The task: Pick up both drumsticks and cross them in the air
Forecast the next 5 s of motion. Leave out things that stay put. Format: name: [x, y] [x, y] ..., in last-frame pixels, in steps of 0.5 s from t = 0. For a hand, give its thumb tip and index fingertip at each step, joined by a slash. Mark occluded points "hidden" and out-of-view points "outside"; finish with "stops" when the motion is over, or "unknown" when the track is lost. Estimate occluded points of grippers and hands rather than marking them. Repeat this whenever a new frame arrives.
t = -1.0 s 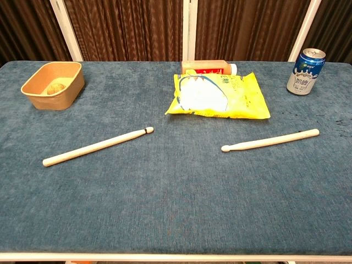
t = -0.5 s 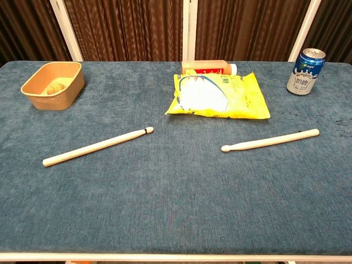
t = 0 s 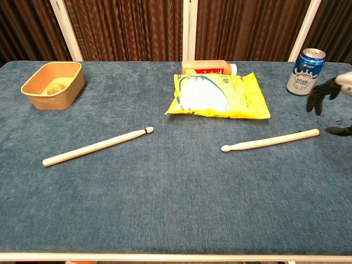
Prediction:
wooden drumstick with black band: [98, 146] [98, 146] [98, 146] [98, 146] [98, 146] [98, 146] [98, 146] [98, 146] [97, 146] [95, 143] [100, 111]
plain wooden drumstick: [271, 141] [271, 141] [271, 141] [270, 136] [285, 90] [306, 63] [307, 67] [304, 72] [303, 74] [303, 77] [304, 81]
left robot hand: outside outside outside outside outside [59, 145]/[68, 123] [68, 157]/[75, 137] [75, 161]/[76, 147] [76, 161]/[75, 149] [74, 157]/[72, 148] [79, 129]/[76, 120]
right robot hand: [327, 130]/[309, 111] [300, 144]/[288, 131] [297, 142]/[288, 131] [296, 138]/[289, 130] [314, 98]/[307, 88] [338, 74]/[333, 63] [337, 77]/[332, 67] [334, 83]/[328, 72] [333, 85]/[327, 74] [332, 86]/[326, 76] [333, 94]/[328, 84]

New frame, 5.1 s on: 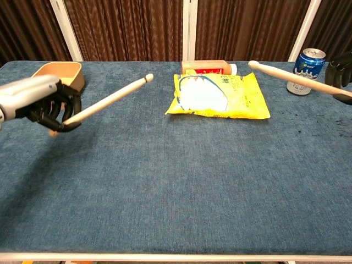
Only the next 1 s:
wooden drumstick with black band: [101, 105] [152, 58] [190, 38]
plain wooden drumstick: [305, 82] [252, 67] [210, 46]
left robot hand: [80, 124]/[77, 114] [122, 85]/[118, 75] [157, 72]/[154, 62]
right robot hand: [333, 96]/[328, 85] [278, 98]/[277, 89] [232, 88]/[232, 77]

